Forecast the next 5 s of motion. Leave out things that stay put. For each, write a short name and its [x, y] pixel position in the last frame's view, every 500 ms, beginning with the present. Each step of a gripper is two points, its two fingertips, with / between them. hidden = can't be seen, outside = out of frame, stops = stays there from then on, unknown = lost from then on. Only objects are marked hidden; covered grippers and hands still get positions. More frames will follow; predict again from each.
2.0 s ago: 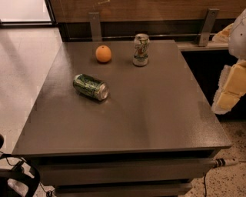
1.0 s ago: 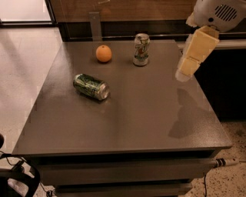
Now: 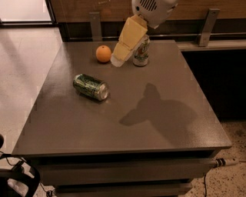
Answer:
robot gripper: [116, 64]/[155, 27] [97, 63]/[137, 28] [91, 63]/[133, 28] [83, 69]/[124, 33] [75, 74]/[115, 38] [71, 82]/[110, 47] [68, 90]/[105, 55] [68, 94]/[105, 62] [70, 97]/[107, 66] [72, 99]/[104, 72] [80, 96]/[97, 80]

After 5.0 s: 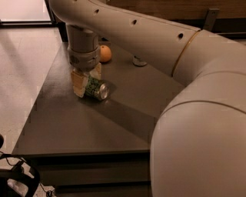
green soda can: [91, 87] [90, 88] [89, 88] [90, 87] [93, 82] [99, 74] [102, 67] [101, 63] [98, 63] [94, 64] [89, 65]
robot gripper: [80, 96]/[97, 80] [81, 94]/[96, 80] [81, 94]/[96, 80] [82, 92]/[97, 79] [84, 88]/[99, 74] [89, 79]/[103, 67] [93, 73]/[105, 60] [93, 69]/[102, 57] [90, 70]/[99, 57] [87, 71]/[94, 57] [81, 72]/[90, 57]

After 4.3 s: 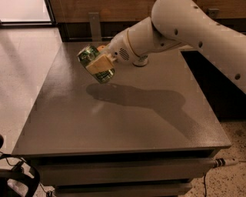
green soda can: [96, 64] [90, 65] [85, 66] [80, 67] [77, 70] [78, 74] [78, 77] [79, 79] [80, 81] stops
robot gripper: [88, 71]/[96, 57] [83, 72]/[91, 57] [77, 73]/[86, 57] [72, 74]/[82, 57] [70, 78]/[80, 60] [71, 82]/[80, 65] [72, 84]/[81, 67] [72, 85]/[81, 69] [73, 86]/[82, 70] stops

